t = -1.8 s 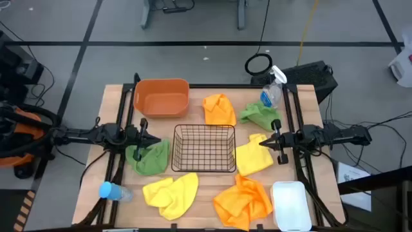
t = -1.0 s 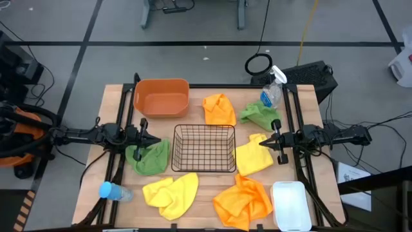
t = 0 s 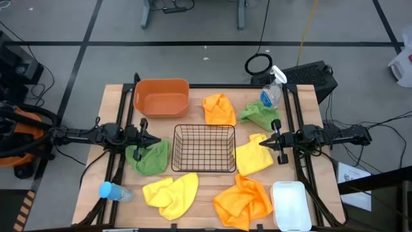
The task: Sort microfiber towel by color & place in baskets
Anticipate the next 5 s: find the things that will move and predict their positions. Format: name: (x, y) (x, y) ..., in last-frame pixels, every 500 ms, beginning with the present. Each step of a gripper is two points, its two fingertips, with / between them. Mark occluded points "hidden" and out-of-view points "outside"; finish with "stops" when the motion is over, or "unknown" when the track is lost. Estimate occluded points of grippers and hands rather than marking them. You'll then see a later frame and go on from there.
robot's left gripper: (161, 141)/(161, 141) (161, 141)/(161, 141) (161, 141)/(161, 141) (161, 141)/(161, 141) (161, 141)/(161, 141) (161, 141)/(161, 141) (161, 141)/(161, 141) (161, 141)/(161, 141) (158, 134)/(158, 135) (139, 116)/(139, 117) (159, 119)/(159, 125)
robot's right gripper: (259, 144)/(259, 144) (259, 144)/(259, 144) (259, 144)/(259, 144) (259, 143)/(259, 143) (259, 144)/(259, 144) (264, 136)/(264, 136) (264, 127)/(264, 127) (261, 123)/(261, 123) (251, 126)/(251, 126) (244, 133)/(244, 133) (241, 139)/(241, 139)

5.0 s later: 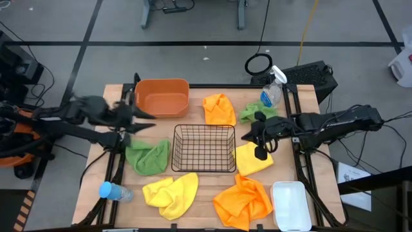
green microfiber towel: (260, 115) (260, 115) (260, 115) (260, 115) (260, 115) (260, 115) (259, 116) (257, 116) (253, 121) (249, 128) (244, 135)
robot's left gripper: (159, 119)/(159, 125) (177, 128)/(177, 134) (180, 131)/(180, 136) (181, 130)/(181, 136) (183, 132)/(183, 137) (183, 132)/(183, 137) (184, 131)/(184, 137) (184, 131)/(184, 136) (184, 131)/(184, 136) (190, 131)/(190, 137) (205, 137)/(205, 144)
robot's right gripper: (241, 139)/(241, 139) (243, 141)/(243, 141) (254, 135)/(254, 135) (257, 123)/(259, 120) (253, 123)/(262, 111) (253, 120)/(262, 109) (253, 123)/(258, 116) (255, 119)/(255, 118) (246, 124)/(246, 124) (245, 128)/(245, 128) (244, 134)/(244, 134)

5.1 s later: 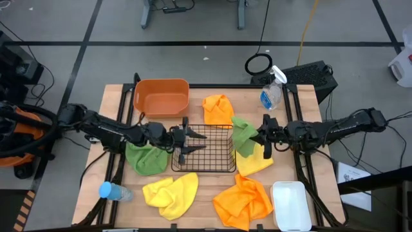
green microfiber towel: (243, 137) (238, 140) (233, 144) (236, 147) (234, 150) stops
robot's left gripper: (207, 139)/(207, 148) (220, 136)/(220, 153) (228, 131)/(232, 152) (221, 111)/(228, 129) (228, 131)/(226, 151) (222, 136)/(225, 157) (220, 129)/(229, 147) (227, 132)/(230, 145) (232, 136)/(231, 151) (231, 140)/(226, 153) (230, 149)/(230, 150)
robot's right gripper: (244, 135)/(244, 135) (245, 135)/(245, 135) (234, 144)/(234, 144) (234, 147)/(234, 147) (235, 148)/(235, 148) (235, 148)/(235, 147) (234, 147)/(234, 146) (235, 150)/(235, 150) stops

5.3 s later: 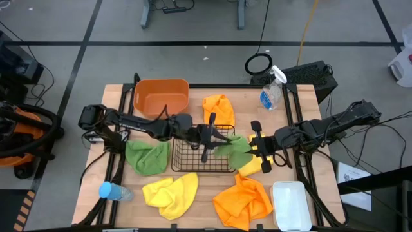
green microfiber towel: (236, 151) (238, 159) (237, 155) (239, 151) (237, 152) (237, 153) (236, 154) (237, 155) (235, 151) (217, 128) (200, 105)
robot's left gripper: (232, 140)/(232, 143) (227, 125)/(227, 137) (221, 147)/(221, 161) (228, 141)/(231, 152) (229, 130)/(229, 132) (221, 123)/(223, 134) (219, 149)/(217, 163) (230, 140)/(233, 161) (240, 144)/(239, 161) (239, 155)/(239, 157) (218, 129)/(218, 129)
robot's right gripper: (239, 151)/(239, 151) (241, 159)/(241, 159) (241, 152)/(241, 152) (242, 151)/(242, 151) (241, 159)/(241, 159) (239, 159)/(239, 159) (237, 157)/(237, 157) (237, 157)/(237, 157) (237, 157)/(237, 157) (237, 156)/(236, 153) (245, 145)/(246, 134)

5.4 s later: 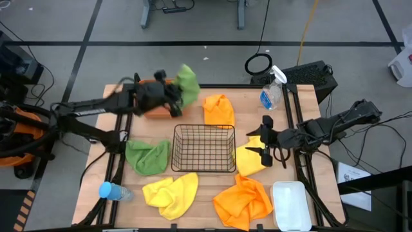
green microfiber towel: (185, 86) (177, 89) (171, 92) (173, 96) stops
robot's left gripper: (184, 86)/(184, 87) (168, 84)/(168, 84) (171, 91)/(171, 91) (173, 96)/(173, 97) (175, 97)/(175, 98) (170, 94)/(171, 101) (166, 90)/(169, 97) (164, 113)/(166, 122) (157, 132)/(158, 140) (150, 146)/(152, 154) (151, 151)/(152, 159)
robot's right gripper: (245, 148)/(246, 136) (245, 151)/(245, 139) (243, 153)/(243, 141) (243, 153)/(243, 141) (243, 153)/(244, 141) (244, 153)/(244, 141) (244, 153)/(244, 141) (244, 154)/(244, 142) (244, 163)/(243, 151) stops

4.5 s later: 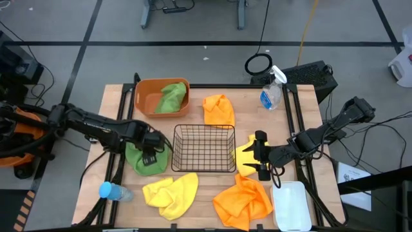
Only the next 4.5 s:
green microfiber towel: (149, 157) (149, 159) (151, 157) (156, 144) (171, 130) (180, 132) (187, 137) (190, 149) (190, 156) (192, 157)
robot's left gripper: (150, 146)/(152, 154) (151, 151)/(152, 159) (154, 153)/(154, 156) (156, 140)/(156, 141) (165, 123)/(165, 123) (180, 127)/(180, 127) (191, 138)/(191, 138) (198, 149)/(198, 150) (193, 146)/(192, 148) (182, 140)/(183, 154)
robot's right gripper: (243, 164)/(242, 152) (242, 164)/(241, 152) (239, 164)/(239, 152) (234, 167)/(234, 155) (222, 172)/(221, 158) (201, 159)/(204, 146) (192, 139)/(198, 128) (186, 156)/(188, 141) (189, 152)/(189, 150) (190, 151)/(191, 150)

